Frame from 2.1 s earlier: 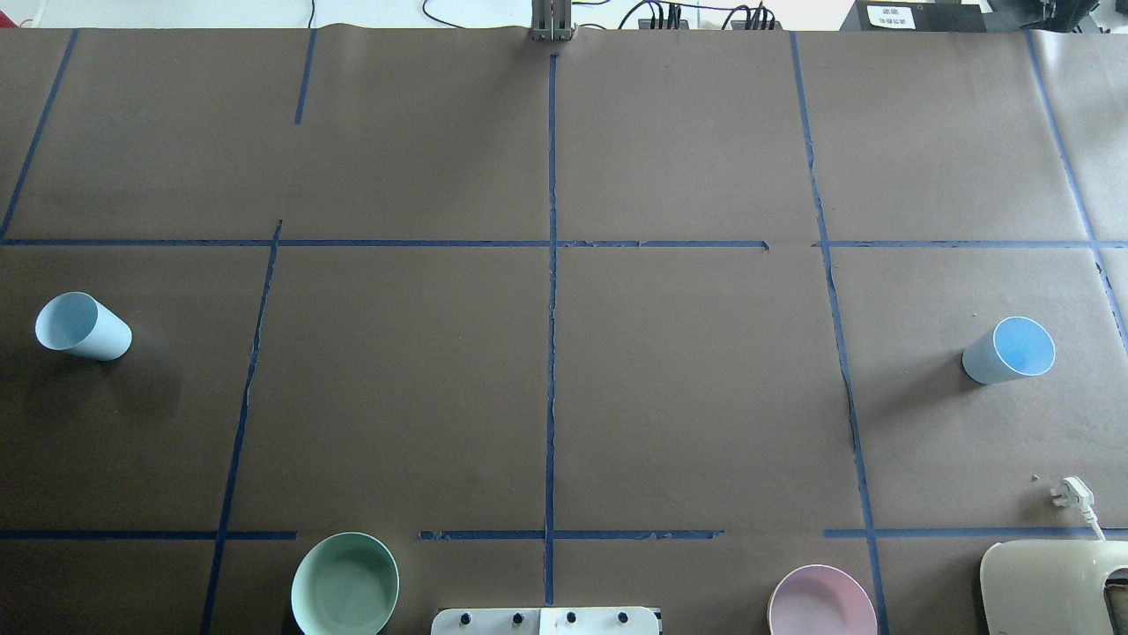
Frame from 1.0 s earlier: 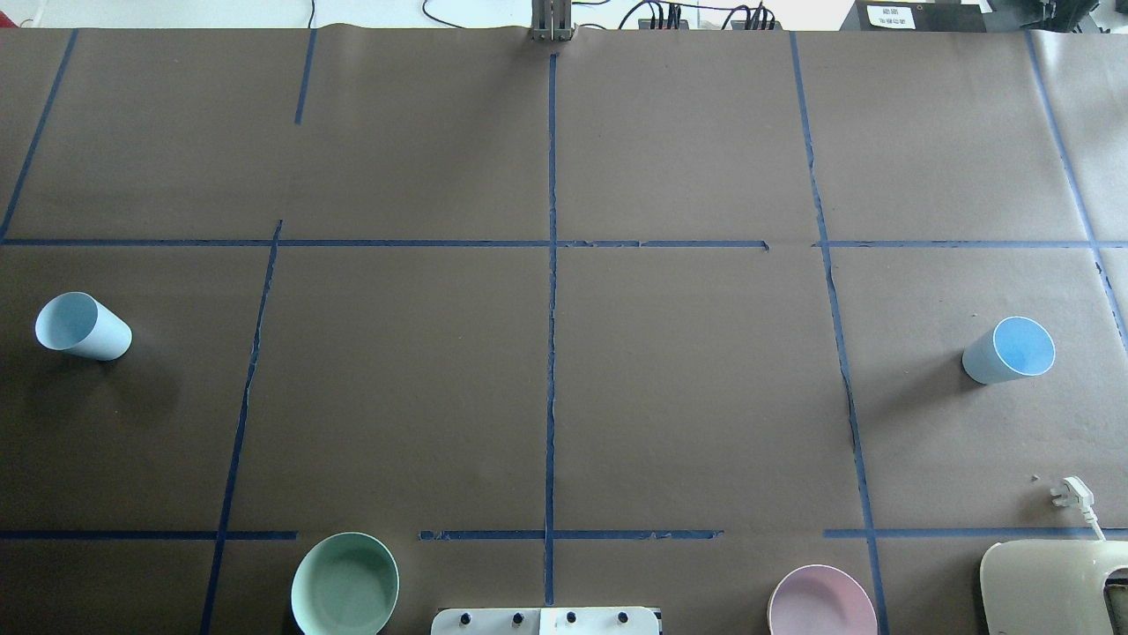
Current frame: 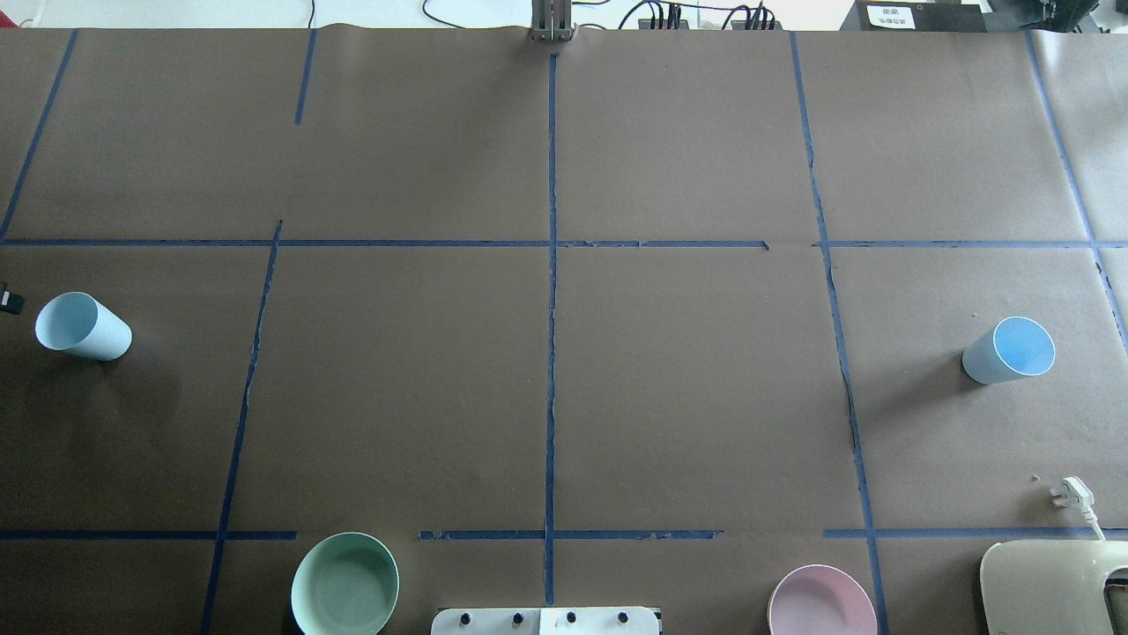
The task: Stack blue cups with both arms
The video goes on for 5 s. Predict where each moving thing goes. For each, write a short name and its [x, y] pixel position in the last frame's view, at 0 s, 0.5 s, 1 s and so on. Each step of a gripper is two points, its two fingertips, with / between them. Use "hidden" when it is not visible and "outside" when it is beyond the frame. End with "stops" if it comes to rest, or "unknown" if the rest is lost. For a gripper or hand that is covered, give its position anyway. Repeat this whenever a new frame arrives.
pale blue cup: [83, 326] [83, 326] [82, 327] [89, 327] [134, 311] [267, 242] [453, 277] [547, 306] [550, 312] stops
robot's left gripper: outside/[20, 305] outside/[55, 315] [26, 331]/[87, 331] [65, 334]/[73, 334] [111, 323]/[114, 323] [248, 255]/[251, 255] [425, 286]/[428, 286] [522, 320]/[524, 319] [523, 328]/[526, 327] [498, 332]/[549, 320] [405, 295]/[476, 289]

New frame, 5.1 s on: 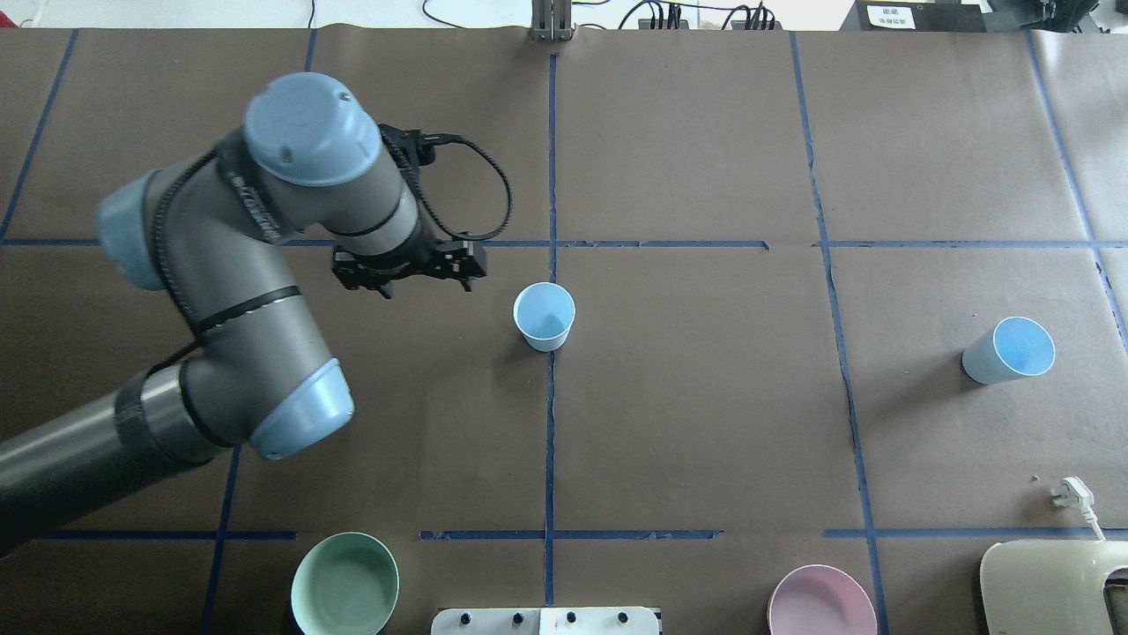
blue cup: [1010, 351] [1010, 351] [1010, 351] [1010, 351] [1010, 351] [1010, 351] [1010, 351] [1005, 345] [966, 311] [846, 289] [659, 297]
robot's left gripper: [375, 288]/[447, 285] [128, 219]/[199, 238] outside outside outside outside outside outside stops
robot's right gripper: outside outside outside [1114, 287]/outside [1028, 314]/[1086, 312] [1009, 350]/[1067, 344] [994, 361]/[1045, 355] [1000, 354]/[1008, 353] [957, 316]/[959, 316] [823, 262]/[825, 262] [655, 291]/[657, 291]

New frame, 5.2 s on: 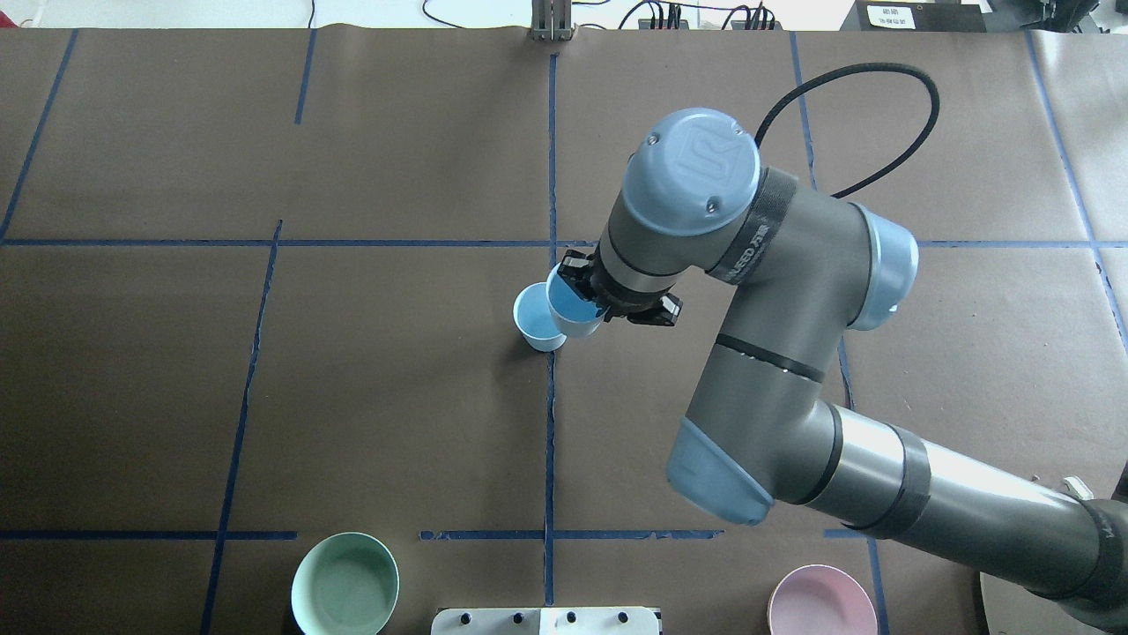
blue cup: [576, 300] [545, 315] stops
robot's right gripper: [607, 314]/[609, 315] [571, 335]/[573, 336] [568, 323]/[570, 324] [568, 318]/[571, 319] [550, 298]/[601, 318] [667, 231]/[735, 243] [909, 195]/[974, 190] outside outside stops

